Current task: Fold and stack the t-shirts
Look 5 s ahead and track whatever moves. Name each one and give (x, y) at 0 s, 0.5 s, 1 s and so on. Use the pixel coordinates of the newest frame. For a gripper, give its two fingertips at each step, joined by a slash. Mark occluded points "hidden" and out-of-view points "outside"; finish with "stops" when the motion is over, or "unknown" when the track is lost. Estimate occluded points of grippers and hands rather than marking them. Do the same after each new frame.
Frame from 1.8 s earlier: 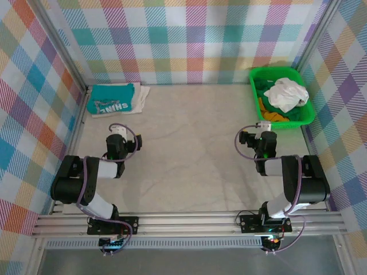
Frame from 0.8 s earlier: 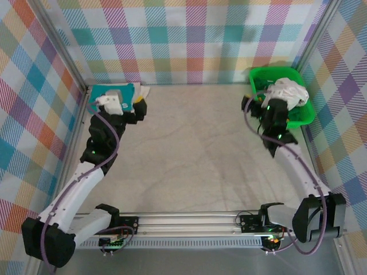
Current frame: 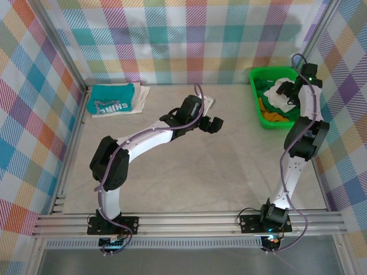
white t-shirt with red print: (285, 95) (280, 77) (275, 60) (251, 83) (222, 116) (210, 129) (209, 129) (202, 126) (182, 130) (180, 130) (178, 129)
robot's left gripper: (203, 112)/(220, 121) (203, 113)/(220, 122) (189, 101)/(209, 109) (158, 106)/(180, 113) (172, 126)/(190, 131) (200, 141)/(213, 147) (199, 141)/(199, 141) (178, 127)/(178, 127) (150, 125)/(156, 125) (166, 150)/(175, 151) (188, 149)/(188, 149)
robot's right gripper: (281, 93)/(295, 103) (286, 91)/(287, 92) (283, 42)/(285, 42) (229, 80)/(233, 82) (218, 101)/(227, 105) (226, 123)/(235, 127) (229, 129)/(238, 134) (225, 136)/(234, 141) (218, 137)/(226, 142) (216, 131)/(225, 136) (206, 136)/(207, 136)

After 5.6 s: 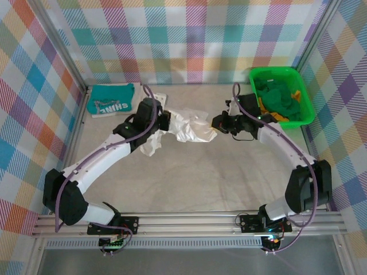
white t-shirt with red print: (177, 128) (175, 142) (171, 144) (170, 142) (163, 144) (159, 146) (170, 131) (180, 139) (187, 151) (185, 153) (184, 152)
robot's left gripper: (166, 113)/(166, 113) (150, 128)/(157, 130) (179, 157)/(187, 161) (200, 155)/(200, 156) (148, 156)/(148, 156) (132, 154)/(132, 154) (123, 120)/(123, 120) (114, 94)/(115, 94) (128, 108)/(129, 108) (135, 122)/(136, 122) (133, 121)/(133, 121)
robot's right gripper: (211, 125)/(211, 125) (204, 143)/(204, 143) (195, 152)/(195, 152) (197, 145)/(197, 145) (202, 124)/(207, 128) (187, 145)/(190, 146) (211, 110)/(212, 110) (250, 101)/(251, 101) (244, 119)/(245, 120) (226, 129)/(233, 133) (220, 151)/(227, 156)

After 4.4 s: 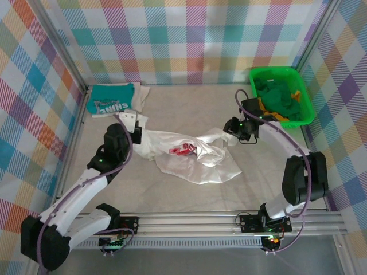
white t-shirt with red print: (185, 153) (185, 153) (182, 150) (179, 146) (175, 142) (200, 143) (197, 146) (195, 150) stops
robot's left gripper: (133, 119)/(133, 119) (133, 121)/(133, 121) (131, 120)/(131, 120) (115, 115)/(115, 116) (82, 95)/(83, 95) (144, 73)/(145, 73) (148, 81)/(163, 87) (164, 95)/(179, 103) (171, 106)/(181, 114) (174, 108)/(174, 108) (157, 91)/(157, 91)
robot's right gripper: (227, 130)/(233, 133) (222, 148)/(229, 153) (216, 150)/(217, 151) (232, 123)/(233, 123) (272, 113)/(272, 113) (257, 95)/(257, 95) (242, 86)/(251, 89) (230, 118)/(239, 122) (229, 115)/(238, 119) stops

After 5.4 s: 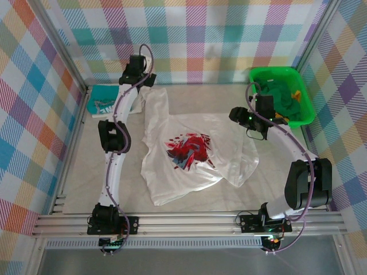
white t-shirt with red print: (194, 148) (194, 148) (194, 148) (194, 148) (193, 144) (192, 140) stops
robot's left gripper: (133, 70)/(150, 76) (123, 96)/(141, 94) (139, 144)/(149, 141) (147, 143)/(149, 143) (142, 114)/(142, 114) (127, 115)/(139, 114) (130, 164)/(141, 160) (143, 167)/(143, 167) (157, 134)/(157, 134) (152, 136)/(153, 136) (141, 161)/(142, 161)
robot's right gripper: (232, 114)/(240, 118) (233, 115)/(242, 120) (238, 131)/(246, 136) (237, 135)/(245, 141) (238, 136)/(245, 142) (237, 134)/(245, 140) (232, 138)/(239, 144) stops

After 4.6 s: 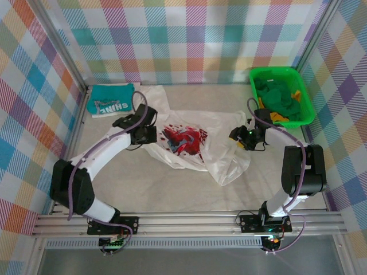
white t-shirt with red print: (194, 136) (192, 139) (195, 136) (197, 135) (197, 135) (197, 135) (196, 135) (189, 138) (179, 145) (177, 149) (177, 149)
robot's left gripper: (148, 138)/(148, 138) (144, 162)/(145, 162) (149, 157)/(149, 157) (185, 105)/(189, 105) (170, 137)/(178, 137) (181, 155)/(181, 155) (172, 148)/(172, 148) (140, 150)/(140, 150) (116, 185)/(116, 185) (110, 173)/(119, 166) (125, 139)/(137, 133)

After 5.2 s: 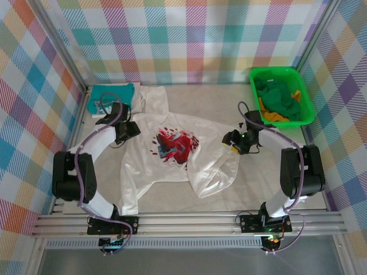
robot's left gripper: (123, 137)/(135, 131) (132, 136)/(133, 136) (122, 144)/(122, 144) (119, 144)/(119, 144) (117, 145)/(117, 144) (113, 145)/(113, 145) stops
robot's right gripper: (223, 143)/(231, 149) (219, 151)/(226, 156) (221, 152)/(227, 157) (218, 156)/(223, 160) (222, 146)/(223, 146) (239, 145)/(239, 145) (241, 135)/(244, 136) (238, 119)/(243, 123) (233, 126)/(239, 130) (233, 128)/(235, 129) (235, 108)/(235, 109)

